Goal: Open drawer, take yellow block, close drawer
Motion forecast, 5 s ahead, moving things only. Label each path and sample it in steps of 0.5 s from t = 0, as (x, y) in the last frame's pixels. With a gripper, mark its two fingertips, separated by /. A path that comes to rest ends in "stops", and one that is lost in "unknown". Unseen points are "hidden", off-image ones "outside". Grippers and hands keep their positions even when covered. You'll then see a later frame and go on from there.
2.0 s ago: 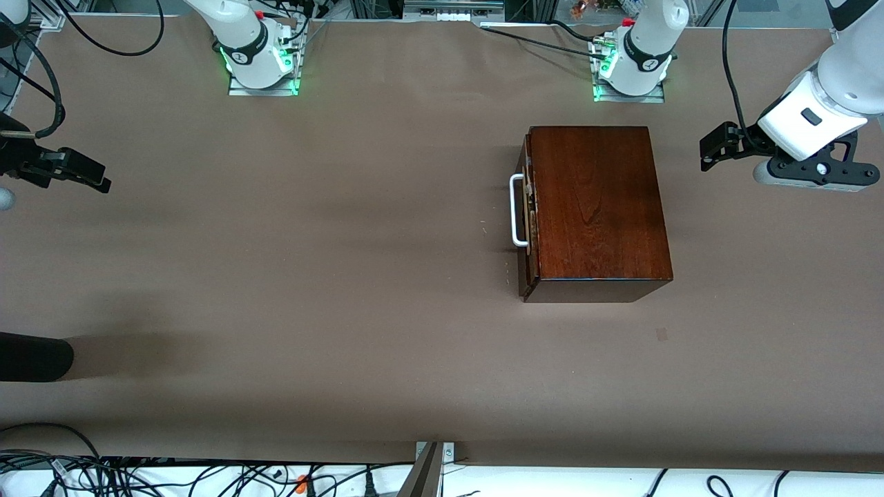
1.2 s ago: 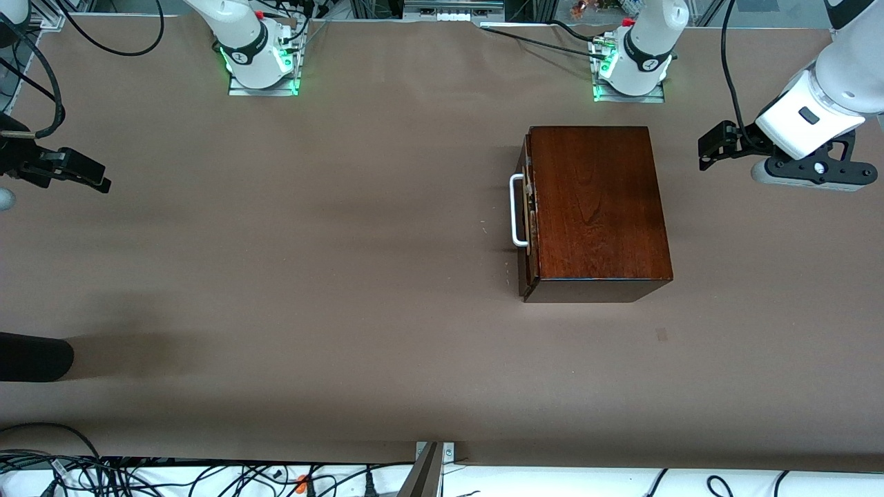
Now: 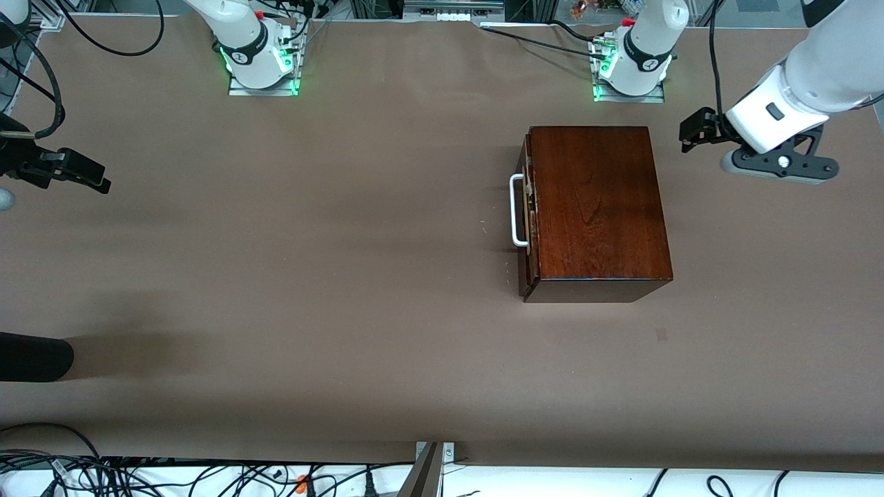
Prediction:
wooden drawer with white handle: (575, 211) (575, 211) (575, 211) (575, 211) (575, 211) (575, 211) (575, 211) (569, 211) (560, 211) (542, 211) (535, 211)
yellow block: hidden hidden hidden hidden hidden hidden hidden hidden (532, 196) (517, 196) (510, 196)
robot's left gripper: (686, 147)/(742, 154) (612, 179)/(662, 189) (498, 189)/(543, 193) (478, 194)/(519, 198) (480, 205)/(518, 207) (478, 208)/(515, 209) (478, 211)/(515, 211) (471, 213)/(509, 212) (459, 214)/(497, 213) (443, 212)/(481, 212) (436, 211)/(474, 212)

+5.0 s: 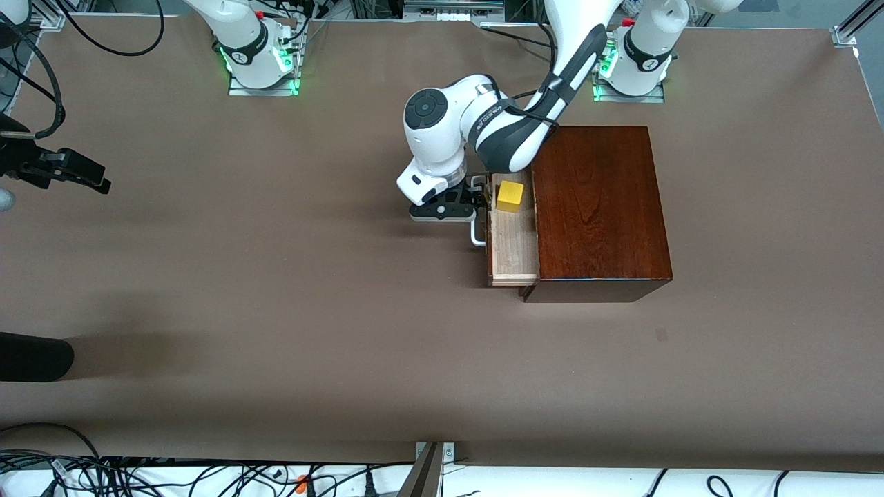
yellow block: (510, 196) (508, 196) (499, 196) (499, 196) (499, 196) (499, 196) (499, 196) (499, 196) (499, 196) (499, 196) (486, 194)
robot's left gripper: (436, 211)/(474, 212) (435, 211)/(473, 212) (425, 210)/(464, 212) (435, 192)/(477, 191) (534, 163)/(586, 164) (666, 169)/(723, 176) (731, 188)/(788, 192) (727, 169)/(783, 173) stops
robot's right gripper: (51, 184)/(105, 188) (51, 184)/(105, 188) (51, 184)/(105, 188) (51, 184)/(106, 188) (82, 180)/(132, 192) (215, 149)/(251, 180) (354, 131)/(369, 172) (454, 138)/(451, 179) (497, 168)/(489, 206) (502, 178)/(495, 214) (500, 181)/(494, 214)

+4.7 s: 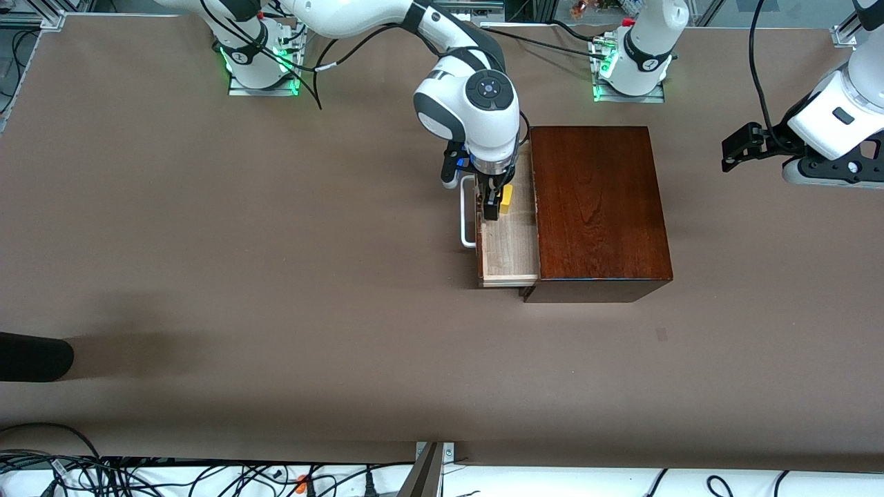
yellow block: (499, 196) (477, 192) (455, 189) (429, 187) (313, 243) (261, 285) (289, 305) (309, 312) stops
robot's left gripper: (726, 166)/(783, 170) (726, 166)/(783, 169) (726, 166)/(783, 169) (726, 164)/(783, 168) (712, 156)/(768, 169) (640, 128)/(686, 158) (536, 150)/(564, 186) (474, 191)/(481, 232) (462, 196)/(452, 233) (459, 193)/(448, 228) (445, 196)/(437, 230)
robot's right gripper: (501, 180)/(494, 215) (501, 188)/(497, 209) (499, 176)/(496, 198) (424, 175)/(433, 199) (281, 238)/(303, 255) (240, 288)/(264, 293) (276, 307)/(297, 309) (312, 310)/(333, 310) (300, 314)/(321, 315) (287, 315)/(321, 316) (241, 300)/(282, 304)

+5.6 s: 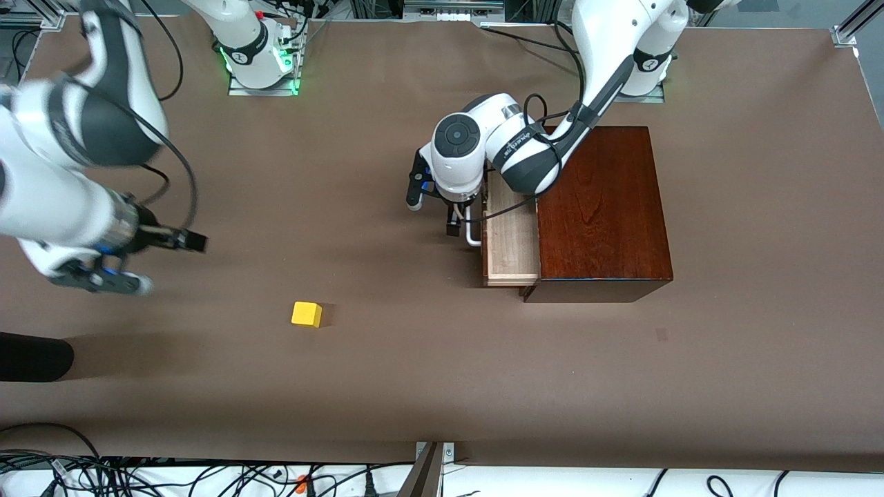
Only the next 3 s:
wooden drawer with white handle: (530, 211) (554, 211) (571, 211) stops
robot's left gripper: (462, 193)/(456, 229) (489, 196)/(486, 233) (502, 200)/(502, 238) (509, 203)/(509, 241) (553, 181)/(570, 223) (626, 164)/(666, 198) (710, 164)/(766, 179)
robot's right gripper: (149, 237)/(197, 245) (86, 204)/(140, 210) (70, 200)/(123, 206) (64, 195)/(118, 201) (56, 188)/(111, 194) stops

